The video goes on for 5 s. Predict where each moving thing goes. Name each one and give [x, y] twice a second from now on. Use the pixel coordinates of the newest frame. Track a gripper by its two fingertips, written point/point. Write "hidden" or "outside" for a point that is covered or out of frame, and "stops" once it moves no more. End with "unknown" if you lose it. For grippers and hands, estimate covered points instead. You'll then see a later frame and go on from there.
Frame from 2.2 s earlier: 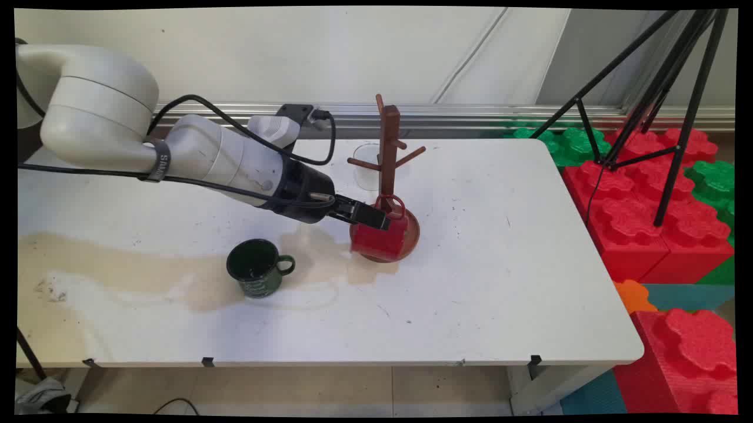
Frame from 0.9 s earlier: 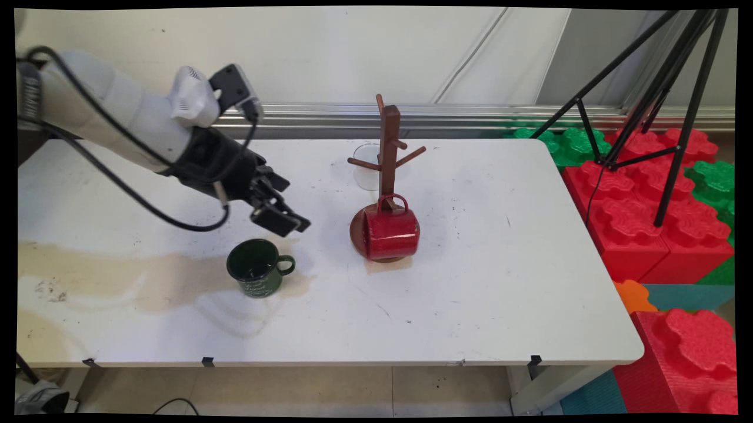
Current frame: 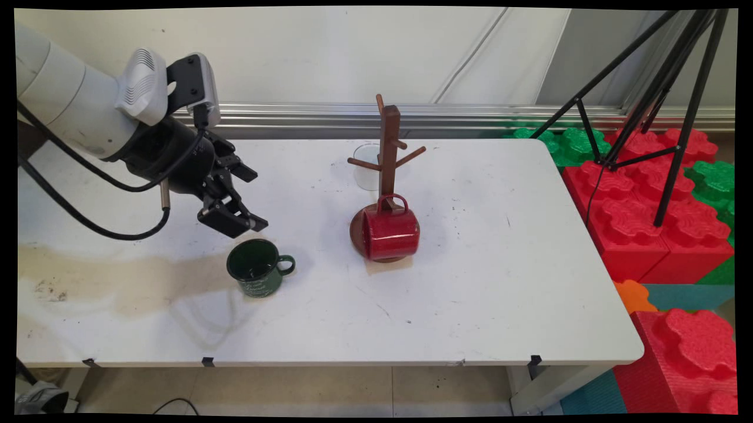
black robot gripper: [268, 224]/[258, 175] [287, 230]/[272, 183] [313, 236]/[292, 192] [339, 241]/[319, 204] [365, 247]/[346, 216] [383, 250]/[363, 222] [397, 251]/[379, 227] [404, 250]/[389, 229] [401, 243]/[395, 236] stops

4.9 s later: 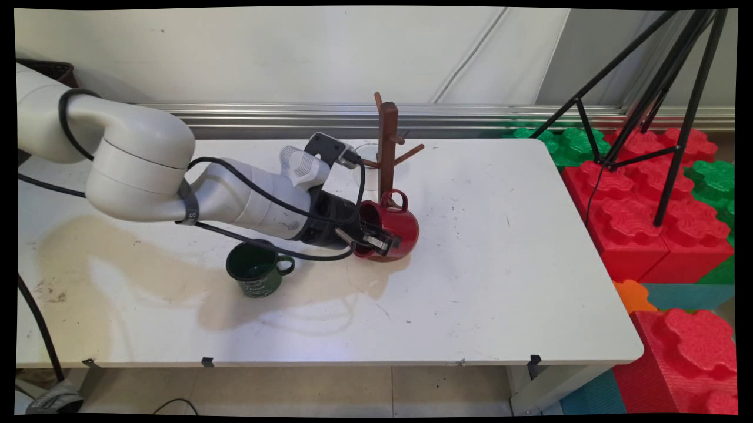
red mug: [388, 228] [393, 234] [391, 243] [382, 248] [349, 233] [305, 208] [268, 188] [246, 173] [248, 174] [251, 178] [255, 182]
black robot gripper: [398, 244]/[392, 237] [406, 251]/[399, 243] [403, 261]/[396, 253] [391, 268]/[385, 259] [354, 257]/[349, 247] [306, 233]/[302, 221] [267, 214]/[265, 202] [246, 196]/[245, 186] [247, 197]/[246, 187] [250, 199]/[249, 189] [257, 203]/[256, 193]

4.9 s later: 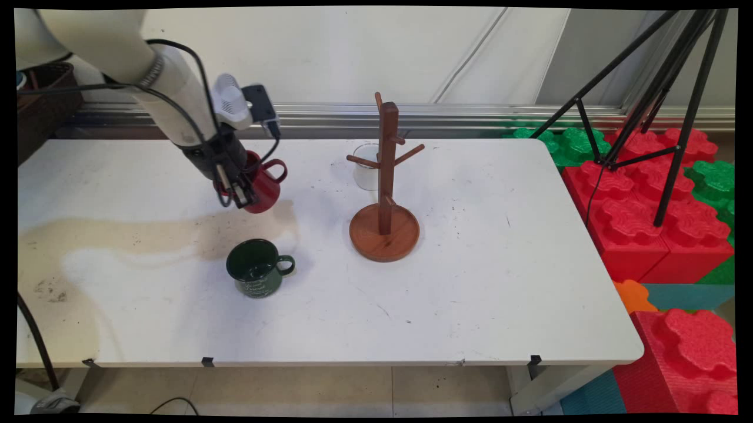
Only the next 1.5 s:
red mug: [254, 181] [264, 186] [273, 194] [280, 202]
black robot gripper: [255, 202]/[254, 193] [267, 208]/[266, 198] [279, 214]/[278, 204] [287, 222]/[285, 212]

